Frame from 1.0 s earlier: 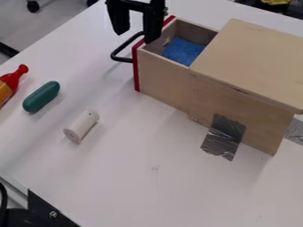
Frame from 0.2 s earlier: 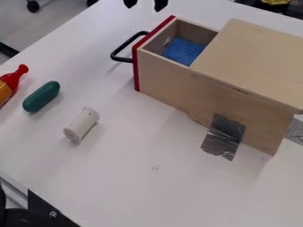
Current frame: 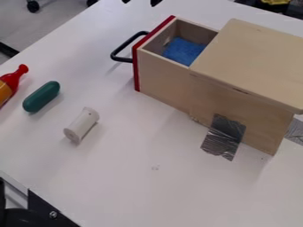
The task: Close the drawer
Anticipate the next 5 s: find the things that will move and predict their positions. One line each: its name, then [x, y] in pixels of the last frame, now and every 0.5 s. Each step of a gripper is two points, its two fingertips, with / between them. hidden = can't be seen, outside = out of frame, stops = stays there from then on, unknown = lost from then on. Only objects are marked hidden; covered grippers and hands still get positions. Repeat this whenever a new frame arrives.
wooden drawer with red front: [179, 62] [179, 62] [179, 62] [179, 62] [185, 64] [191, 67] [195, 68] [197, 70] [200, 71] stops
black robot gripper: [125, 3]/[154, 6] [119, 8]/[147, 13] [113, 18]/[138, 26] [117, 35]/[143, 42] [121, 44]/[146, 52] [122, 51]/[147, 60] [119, 53]/[143, 62] [121, 56]/[146, 65] [130, 49]/[155, 58] [133, 48]/[159, 56] [135, 54]/[161, 60]

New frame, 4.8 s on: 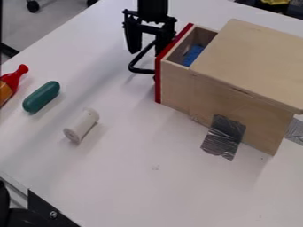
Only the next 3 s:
wooden drawer with red front: [200, 71] [201, 71] [205, 72] [213, 74] [223, 78] [230, 81] [232, 82]
black robot gripper: [134, 53]/[160, 59] [135, 56]/[161, 62] [142, 54]/[169, 58] [152, 56]/[178, 59] [161, 60]/[188, 63] [165, 63]/[192, 66] [168, 64]/[195, 67]

